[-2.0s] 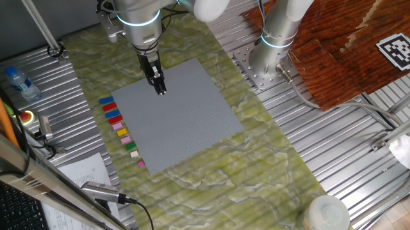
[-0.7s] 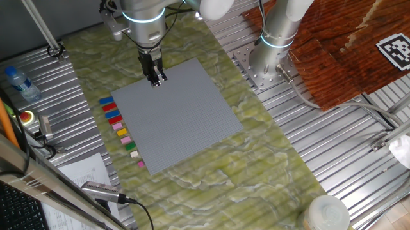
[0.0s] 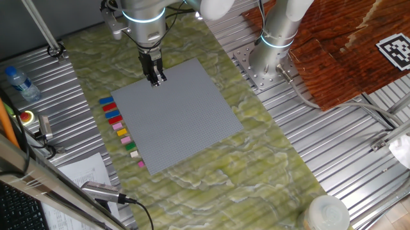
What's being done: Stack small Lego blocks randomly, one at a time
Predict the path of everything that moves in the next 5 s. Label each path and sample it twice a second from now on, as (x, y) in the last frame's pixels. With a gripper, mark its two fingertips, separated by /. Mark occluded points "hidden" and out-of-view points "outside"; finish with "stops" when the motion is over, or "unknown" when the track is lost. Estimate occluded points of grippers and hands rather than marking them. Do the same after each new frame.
robot gripper: (154, 86)/(165, 80) (154, 86)/(165, 80) (154, 86)/(165, 80) (154, 86)/(165, 80) (154, 86)/(165, 80) (154, 86)/(165, 80) (154, 86)/(165, 80) (154, 87)/(165, 81) (154, 88)/(164, 82) (153, 89)/(163, 83) (147, 91)/(156, 85)

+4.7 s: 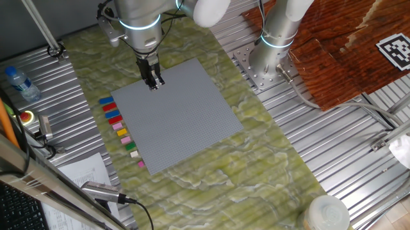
robot gripper: (152, 90)/(163, 84) (143, 91)/(152, 86) (132, 92)/(141, 87) (127, 93)/(136, 87) (127, 94)/(135, 88) (128, 93)/(136, 88) (130, 92)/(139, 86) (131, 91)/(139, 86) (121, 93)/(127, 89) (108, 96)/(113, 91) (104, 97)/(109, 94)

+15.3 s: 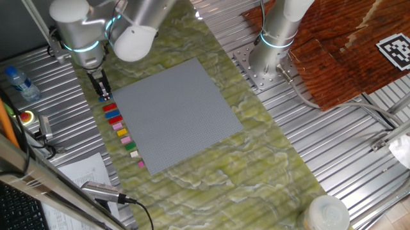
blue Lego brick: (105, 98) (116, 92) stops
robot gripper: (105, 100)/(109, 96) (116, 94)/(120, 90) stops

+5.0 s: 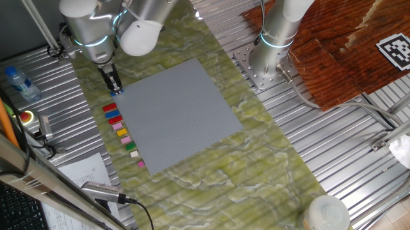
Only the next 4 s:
robot gripper: (117, 94)/(120, 90) (117, 95)/(121, 91) (116, 92)/(120, 88) (116, 91)/(121, 87) (117, 91)/(122, 86) (117, 91)/(122, 86) (117, 91)/(122, 86) (122, 79)/(129, 74) (124, 84)/(131, 79)

